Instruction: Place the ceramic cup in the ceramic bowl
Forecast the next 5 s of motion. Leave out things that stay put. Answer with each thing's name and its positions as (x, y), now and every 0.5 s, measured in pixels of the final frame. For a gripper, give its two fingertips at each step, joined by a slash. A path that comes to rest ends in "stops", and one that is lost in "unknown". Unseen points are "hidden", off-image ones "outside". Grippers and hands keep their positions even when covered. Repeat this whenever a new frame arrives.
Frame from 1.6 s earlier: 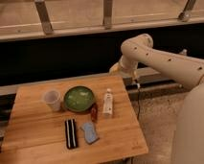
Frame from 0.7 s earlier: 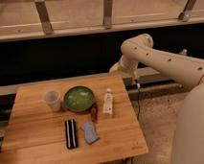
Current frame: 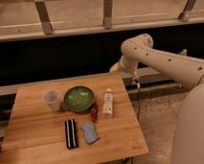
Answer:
robot's right gripper: (111, 75)/(132, 78) (111, 75)/(132, 78) (101, 76)/(122, 76) (88, 79)/(110, 77) (87, 79)/(109, 76) (65, 81)/(87, 73) (38, 90)/(59, 76) (40, 92)/(60, 79) (51, 90)/(70, 79) (54, 94)/(72, 83) (57, 98)/(73, 89)

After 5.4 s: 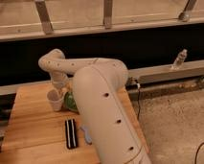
translucent white cup: (55, 100) (56, 98) (52, 95) (43, 81) (49, 65) (60, 69) (72, 82) (81, 88) (81, 91) (80, 93) (82, 93)
robot's right gripper: (62, 98)/(69, 94) (63, 96)/(66, 95) (56, 91)/(59, 89) (50, 77)/(54, 75) (58, 63)/(61, 61) (68, 69)/(71, 68) (79, 81)/(82, 81) (86, 86)/(89, 86) (81, 90)/(90, 89) (76, 91)/(94, 88) (72, 88)/(91, 84)

